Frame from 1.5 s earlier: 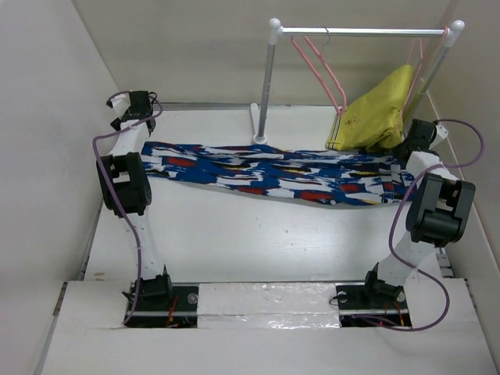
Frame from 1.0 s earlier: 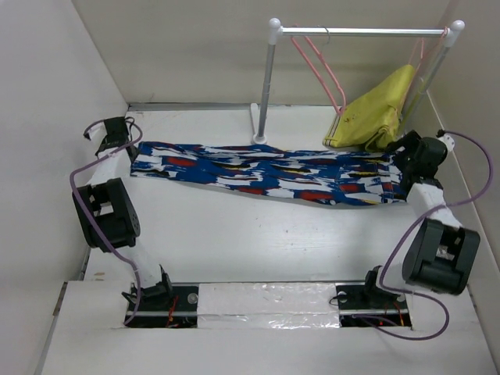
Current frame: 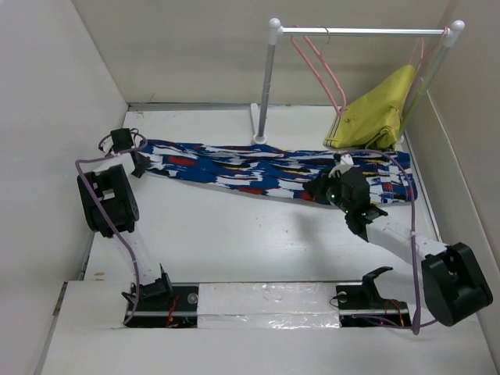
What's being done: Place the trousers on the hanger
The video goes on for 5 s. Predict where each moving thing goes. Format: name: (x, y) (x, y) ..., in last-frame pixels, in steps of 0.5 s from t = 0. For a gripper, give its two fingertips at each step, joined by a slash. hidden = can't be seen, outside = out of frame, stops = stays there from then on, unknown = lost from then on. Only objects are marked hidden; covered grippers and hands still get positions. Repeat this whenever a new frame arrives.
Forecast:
blue patterned trousers: (287, 173) (287, 173) (286, 173) (286, 181) (282, 192) (280, 196) (275, 196) (255, 193) (244, 199) (272, 189) (288, 184)
robot's left gripper: (143, 171)/(146, 166) (141, 169)/(142, 168) (139, 168)/(140, 166) (133, 168)/(134, 167) (117, 186)/(121, 181) (168, 134)/(173, 130) (243, 171)/(245, 171) (246, 201)/(248, 200) (250, 211)/(251, 211) (278, 222)/(280, 222) (300, 212)/(305, 212)
robot's right gripper: (303, 183)/(303, 183) (306, 184)/(324, 186) (363, 189)/(376, 204) (368, 198)/(368, 198) (367, 208)/(381, 222) (393, 210)/(404, 229) (394, 208)/(396, 214) (350, 178)/(353, 179) (288, 193)/(291, 192) (300, 133)/(303, 132) (321, 128)/(324, 127)

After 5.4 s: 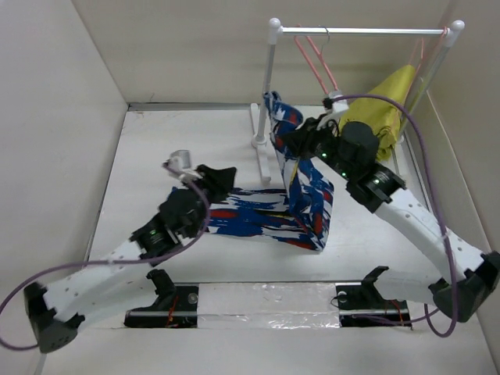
blue patterned trousers: (275, 197) (233, 209) stops
pink hanger: (320, 72) (320, 72) (320, 72) (320, 72) (319, 72) (320, 70) (320, 60) (317, 67) (322, 68) (334, 71) (324, 123)
robot's left gripper: (229, 169)/(234, 168) (176, 175)/(180, 172) (180, 178)/(186, 175) (248, 189)/(249, 188) (261, 188)/(263, 188) (262, 187)/(264, 187) (262, 186)/(264, 187) (261, 185)/(263, 185) (260, 185)/(265, 186) (262, 183)/(271, 184) (292, 156)/(306, 159)
robot's right gripper: (279, 135)/(283, 133) (192, 175)/(195, 172) (211, 184)/(211, 184) (345, 92)/(345, 92) (338, 93)/(353, 90) (330, 90)/(344, 86) (314, 96)/(326, 93) (324, 92)/(327, 91) (329, 89)/(329, 89) (344, 88)/(344, 88) (333, 148)/(333, 148)

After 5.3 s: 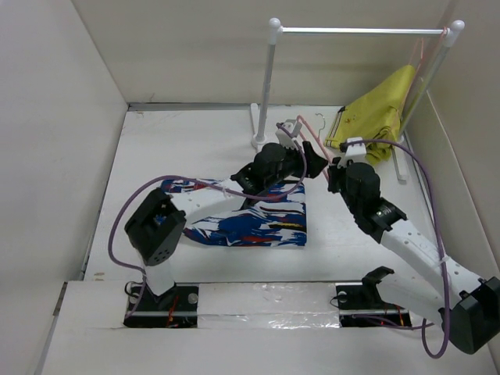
pink hanger: (317, 149) (317, 161) (314, 170) (315, 173) (323, 171) (323, 177) (324, 182) (325, 179) (321, 183) (309, 200) (301, 210)
robot's left gripper: (314, 159)/(327, 161) (318, 167)/(330, 169) (319, 170)/(330, 171) (320, 180)/(327, 180) (317, 191)/(319, 191) (314, 206)/(315, 206) (317, 205)/(319, 205) (313, 220)/(321, 222) (316, 226)/(317, 226) (306, 244)/(308, 244) (301, 247)/(303, 246)
robot's right gripper: (329, 168)/(329, 168) (328, 177)/(328, 177) (321, 187)/(321, 187) (321, 190)/(321, 190) (313, 196)/(327, 194) (322, 182)/(330, 181) (312, 189)/(312, 189) (316, 186)/(316, 186) (310, 188)/(315, 189) (324, 202)/(324, 202) (313, 216)/(314, 215)

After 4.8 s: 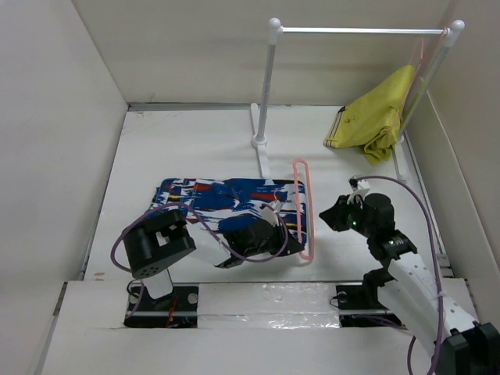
blue patterned trousers: (230, 213) (230, 213) (230, 213) (236, 212) (251, 212) (260, 209) (265, 206) (267, 206) (267, 210) (265, 216) (264, 219)
pink hanger: (302, 209) (305, 209) (303, 209) (300, 208) (295, 207) (288, 205) (278, 203) (272, 203) (268, 205) (267, 210) (268, 214)
robot's left gripper: (302, 246)/(304, 246) (306, 244)/(308, 243) (304, 242)/(306, 242) (299, 241)/(301, 241) (289, 233)/(291, 233) (281, 234)/(283, 233) (271, 232)/(272, 231) (263, 233)/(264, 232) (256, 231)/(258, 230) (264, 242)/(267, 242) (264, 245)/(267, 245)
robot's right gripper: (318, 214)/(318, 214) (304, 218)/(308, 218) (299, 216)/(304, 215) (302, 213)/(302, 213) (325, 204)/(325, 204) (328, 200)/(328, 200) (336, 198)/(336, 198) (342, 197)/(342, 197) (346, 202)/(346, 202) (340, 206)/(351, 208) (285, 210)/(288, 208)

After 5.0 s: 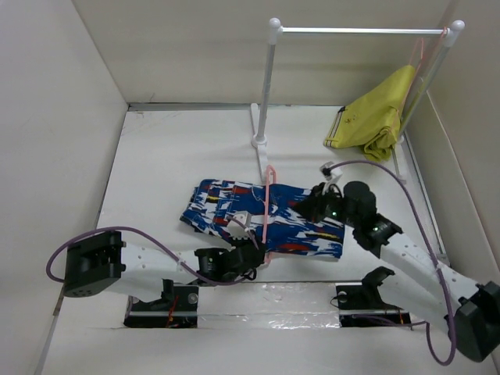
blue patterned trousers: (264, 219) (264, 220) (256, 212) (266, 194) (299, 161) (325, 133) (330, 120) (335, 108) (328, 99) (346, 93) (350, 95)
pink hanger: (268, 214) (270, 216) (264, 203) (273, 181) (300, 142) (321, 108) (328, 92) (334, 78) (337, 71) (349, 63) (350, 65)
robot's left gripper: (264, 245)/(266, 245) (266, 246)/(268, 246) (264, 245)/(267, 246) (241, 207)/(248, 207) (207, 194)/(213, 192) (208, 196)/(214, 195) (219, 201)/(227, 201) (229, 205)/(237, 205) (233, 204)/(242, 204) (233, 204)/(242, 204) (237, 203)/(248, 203)
robot's right gripper: (291, 206)/(291, 206) (264, 223)/(271, 222) (254, 221)/(255, 221) (263, 204)/(263, 205) (288, 155)/(288, 155) (310, 110)/(310, 111) (318, 79)/(318, 80) (325, 77)/(324, 78) (325, 75)/(325, 76) (342, 62)/(341, 63) (341, 68)/(341, 69)

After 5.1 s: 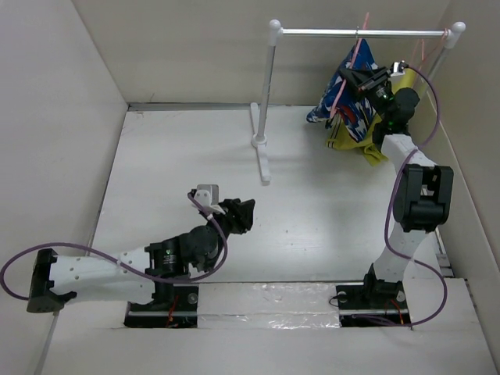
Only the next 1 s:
blue patterned trousers: (348, 95) (329, 105) (338, 98)
pink hanger: (349, 66) (346, 77) (351, 69)
robot's left gripper: (240, 198)/(252, 199) (241, 186)/(254, 187) (234, 178)/(250, 178)
robot's right gripper: (341, 69)/(341, 70) (352, 65)/(350, 74) (365, 100)/(376, 106)

